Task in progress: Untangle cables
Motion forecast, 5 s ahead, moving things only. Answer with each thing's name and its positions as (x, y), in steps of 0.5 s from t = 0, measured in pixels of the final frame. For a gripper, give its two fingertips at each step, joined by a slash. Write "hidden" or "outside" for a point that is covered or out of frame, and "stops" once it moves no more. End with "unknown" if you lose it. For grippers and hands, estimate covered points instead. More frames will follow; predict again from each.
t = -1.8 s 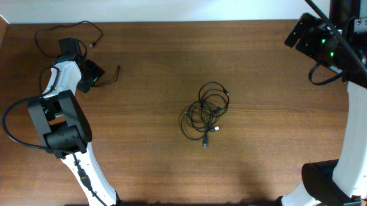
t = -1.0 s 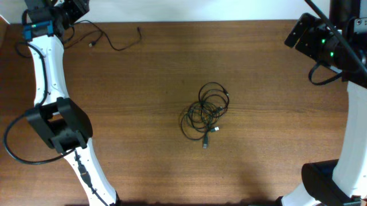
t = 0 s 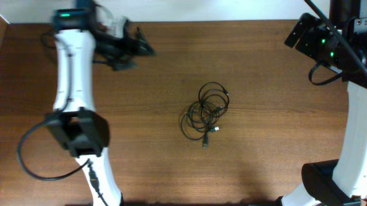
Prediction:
thick black USB cable: (205, 114) (205, 114) (205, 114) (205, 114) (205, 114) (205, 113) (212, 106) (225, 89) (219, 55) (196, 68) (197, 66)
coiled black cable with white tip: (206, 109) (206, 109) (206, 109) (206, 109) (207, 109) (208, 108) (214, 104) (226, 99) (223, 91) (211, 87) (209, 89)
robot's left gripper: (140, 65)/(159, 55) (177, 102)/(199, 109) (186, 109)/(198, 115) (187, 106)/(196, 111) (190, 104)/(197, 109) (192, 107)/(193, 108) (201, 93)/(201, 93) (215, 69)/(215, 69) (203, 16)/(203, 16) (186, 34)/(186, 34) (186, 43)/(186, 43)

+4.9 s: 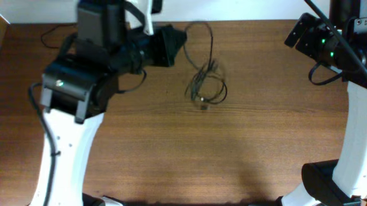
thick black USB cable: (201, 64) (182, 76) (163, 88) (154, 90) (219, 94) (201, 94) (179, 43) (183, 22) (167, 33) (174, 47) (186, 41)
coiled black cable with white tip: (210, 88) (205, 94) (199, 101) (194, 105) (211, 113) (220, 116) (212, 99) (203, 94) (203, 96) (202, 95) (201, 93)
robot's left gripper: (186, 39)/(186, 39) (158, 54)/(158, 54) (163, 64)/(163, 64) (161, 67)/(161, 67) (199, 71)/(199, 71) (182, 69)/(182, 69) outside outside outside outside outside

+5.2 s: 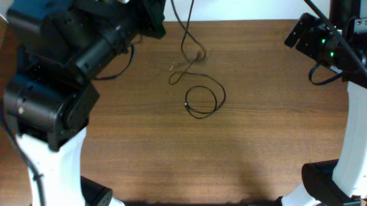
thick black USB cable: (188, 34) (195, 63) (184, 61) (174, 59) (159, 56) (154, 55) (155, 55) (158, 55) (156, 54) (146, 56) (123, 48)
coiled black cable with white tip: (201, 93) (201, 105) (199, 104) (197, 103) (196, 103) (196, 103) (196, 103) (199, 102) (206, 104) (212, 109) (212, 109)
robot's left gripper: outside (185, 9)/(185, 9) (176, 6)/(176, 6) (155, 0)/(155, 0) outside outside outside outside (95, 7)/(95, 7) (91, 3)/(91, 3) (80, 5)/(80, 5)
robot's right gripper: (296, 34)/(332, 53) (296, 34)/(332, 53) (272, 41)/(306, 56) (227, 90)/(256, 93) (188, 97)/(208, 90) (169, 105)/(181, 93) (175, 103)/(182, 98) (188, 102)/(188, 102) (224, 87)/(224, 87) (246, 84)/(246, 84) (246, 87)/(246, 87)

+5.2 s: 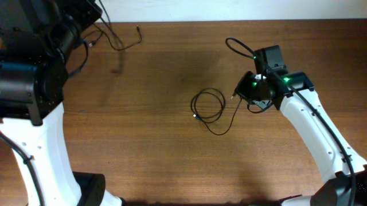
thick black USB cable: (109, 40) (131, 46) (140, 41) (119, 56) (87, 67) (68, 72) (63, 79) (66, 79) (69, 78) (70, 79) (72, 81)
robot's left gripper: outside outside outside (78, 13)/(78, 13) (28, 46)/(28, 46) outside/(7, 57) (39, 64)/(58, 45) (85, 61)/(99, 52) (101, 56)/(101, 56) (109, 65)/(109, 65) (111, 67)/(111, 67)
robot's right gripper: (241, 92)/(241, 92) (212, 103)/(236, 115) (218, 103)/(242, 115) stops

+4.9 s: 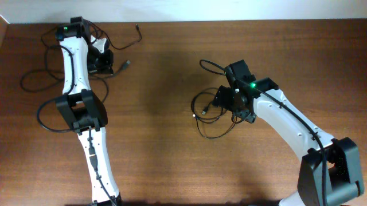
robot's left gripper: (113, 72)/(113, 72) (109, 49)/(109, 49) (135, 21)/(135, 21) (137, 90)/(137, 90) (125, 125)/(153, 123) (90, 93)/(105, 84) (86, 98)/(86, 98) (95, 95)/(95, 95) (111, 92)/(111, 92) (113, 84)/(113, 84) (87, 105)/(87, 105)
robot's right gripper: (218, 102)/(242, 113) (218, 102)/(242, 113) (218, 102)/(242, 113) (218, 102)/(242, 113) (211, 96)/(234, 107) (199, 110)/(221, 121) (208, 104)/(231, 115) stops

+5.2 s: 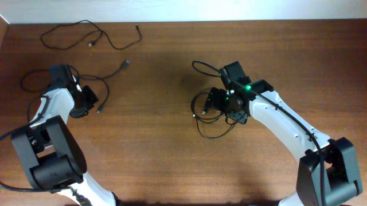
robot's left gripper: (89, 104)/(89, 104) (100, 106)/(100, 106) (124, 96)/(126, 95) (120, 79)/(128, 74) (124, 99)/(147, 88) (130, 109)/(157, 104) (130, 119)/(157, 112) stops
robot's right gripper: (208, 104)/(232, 114) (208, 104)/(232, 114) (208, 104)/(232, 114) (208, 104)/(232, 114) (207, 103)/(231, 113) (240, 113)/(269, 122) (228, 123)/(251, 130) (221, 129)/(240, 136) (211, 132)/(233, 138) (212, 128)/(232, 137) (214, 134)/(227, 142)

